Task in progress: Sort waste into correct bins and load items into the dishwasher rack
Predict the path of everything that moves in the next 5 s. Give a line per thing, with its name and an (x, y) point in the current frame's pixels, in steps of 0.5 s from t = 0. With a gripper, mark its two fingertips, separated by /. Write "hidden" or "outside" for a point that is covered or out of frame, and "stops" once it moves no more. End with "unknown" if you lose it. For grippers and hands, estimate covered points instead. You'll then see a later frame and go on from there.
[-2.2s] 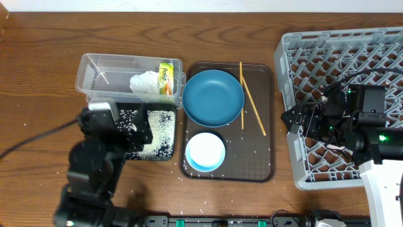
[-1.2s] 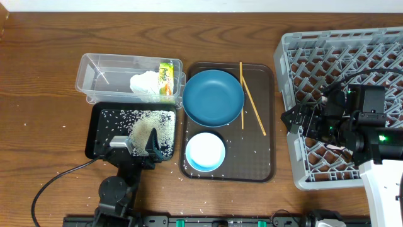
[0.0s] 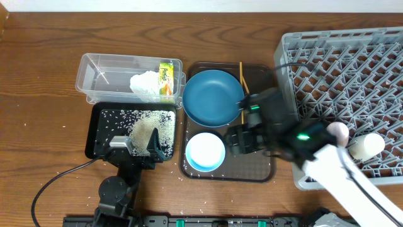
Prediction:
small light blue bowl: (205, 152) (209, 152) (250, 124) (323, 77) (370, 64) (361, 73) (351, 81) (346, 86) (346, 86) (346, 86) hidden
dark blue plate: (213, 98) (213, 98) (213, 98) (213, 98) (213, 98) (213, 98) (213, 98) (213, 98) (213, 101) (222, 92) (325, 46)
wooden chopstick: (242, 96) (242, 96) (242, 96) (242, 96) (242, 96) (242, 96) (242, 96) (242, 96) hidden (251, 99) (253, 100)
robot's right gripper: (225, 138)/(248, 134) (222, 150)/(231, 149) (259, 129)/(259, 129) (374, 89)/(374, 89) (382, 79)/(382, 79) (374, 80)/(375, 80) (330, 87)/(359, 84) (249, 83)/(271, 80) (235, 105)/(247, 109) (249, 100)/(249, 100) (358, 66)/(358, 66)

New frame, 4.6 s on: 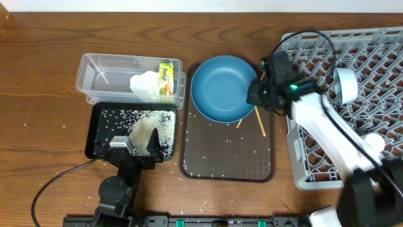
dark blue plate: (225, 88) (349, 35) hidden hidden hidden (332, 84) (331, 85) stops
wooden chopstick: (251, 99) (253, 100) (253, 100) (253, 100) (253, 100) (253, 100) (253, 100) (255, 98) (267, 84) (298, 70) hidden
robot's right gripper: (255, 93)/(255, 93) (394, 63)/(394, 63) outside (393, 62)/(401, 61) (348, 53)/(363, 48) (294, 73)/(315, 65) (247, 102)/(257, 102) (249, 113)/(249, 113) (247, 114)/(247, 114) (300, 90)/(300, 90) (282, 96)/(297, 94)

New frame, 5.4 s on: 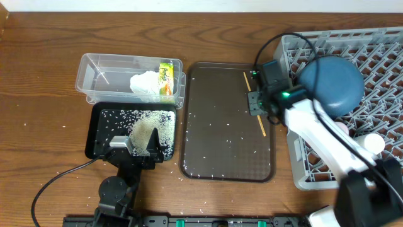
wooden chopstick: (254, 104) (255, 107) (277, 92) (309, 68) hidden (297, 100) stops
robot's right gripper: (254, 100)/(267, 98) (256, 108)/(257, 108) (270, 95)/(270, 95) (305, 85)/(307, 85) (283, 98)/(311, 98) (268, 145)/(296, 147) (282, 133)/(316, 123) (274, 146)/(307, 125) (266, 143)/(297, 125) stops

